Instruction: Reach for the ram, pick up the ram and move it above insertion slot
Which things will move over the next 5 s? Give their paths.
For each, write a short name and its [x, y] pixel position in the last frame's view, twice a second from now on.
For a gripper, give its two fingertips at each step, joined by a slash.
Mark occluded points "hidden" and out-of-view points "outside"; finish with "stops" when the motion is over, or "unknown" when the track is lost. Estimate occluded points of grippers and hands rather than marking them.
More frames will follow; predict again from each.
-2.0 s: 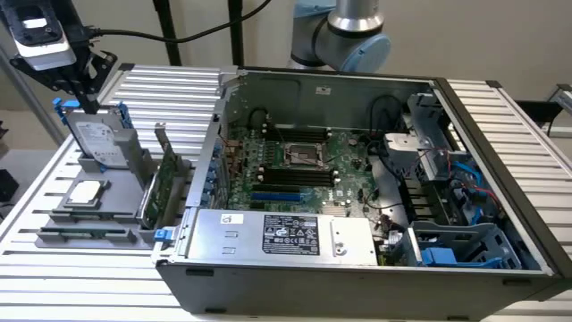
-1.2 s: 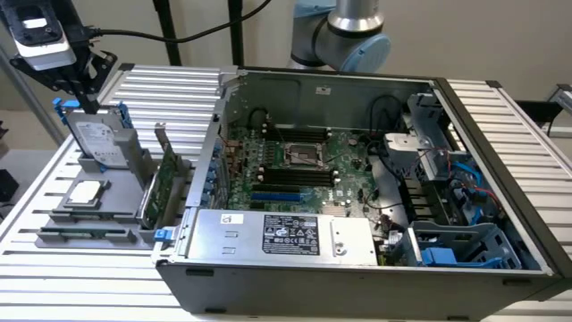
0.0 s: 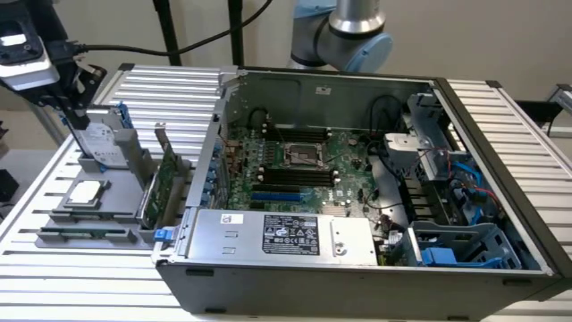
gripper: [83, 126]/[83, 126] [73, 136]/[73, 136] [61, 146]/[61, 146] [48, 151]/[48, 151] stops

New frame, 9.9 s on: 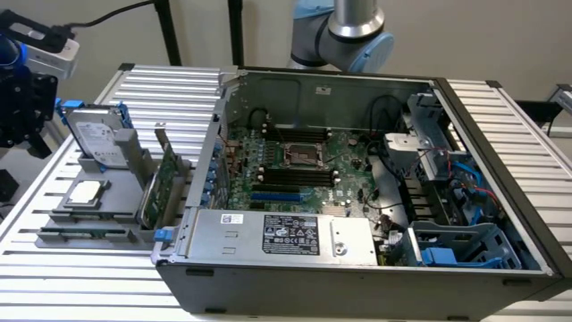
gripper: [42, 154]/[42, 154] [42, 154]/[42, 154] [42, 155]/[42, 155] [42, 155]/[42, 155] [42, 156]/[42, 156] [42, 156]/[42, 156] [43, 155]/[41, 157] [46, 150]/[38, 162] [48, 155]/[39, 169] [50, 163]/[40, 178] [53, 169]/[43, 184]

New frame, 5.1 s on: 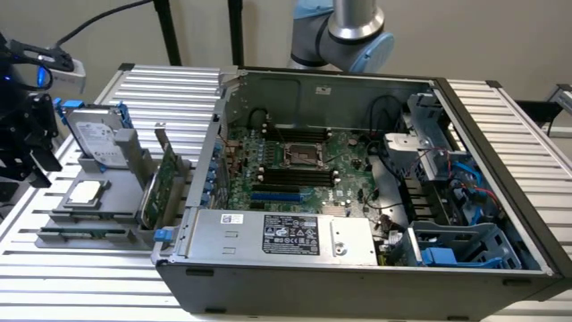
gripper: [54, 170]/[44, 185] [57, 175]/[46, 190] [59, 181]/[49, 195] [63, 186]/[52, 200] [67, 190]/[57, 205] [72, 194]/[62, 208] [75, 197]/[66, 212] [78, 202]/[69, 216] [80, 206]/[71, 221] [82, 210]/[73, 225] [84, 214]/[76, 229]

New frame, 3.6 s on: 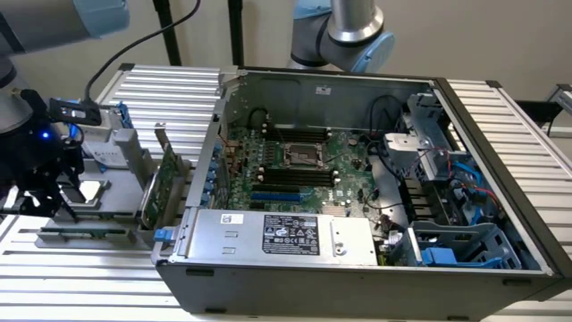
gripper: [78, 202]/[69, 217] [80, 207]/[71, 221] [82, 211]/[74, 226] [85, 215]/[76, 230] [87, 219]/[79, 233] [90, 222]/[81, 236] [92, 225]/[84, 239] [93, 226]/[85, 241] stops

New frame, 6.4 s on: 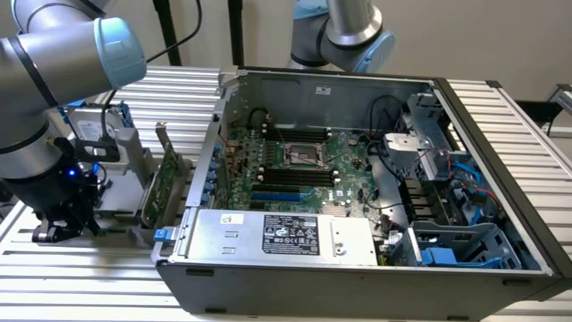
green RAM stick: [85, 233] [85, 233] [85, 233] [85, 233] [83, 231] [80, 226] [75, 220] [72, 212] [69, 204] [70, 194] [71, 186]
gripper: [92, 233]/[91, 235] [92, 233]/[91, 235] [92, 233]/[91, 235] [91, 232]/[90, 235] [90, 231]/[89, 233] [87, 227]/[86, 229] [81, 219]/[80, 221] [74, 211]/[73, 213] [71, 202]/[70, 204] [74, 192]/[73, 194] [79, 182]/[78, 184]

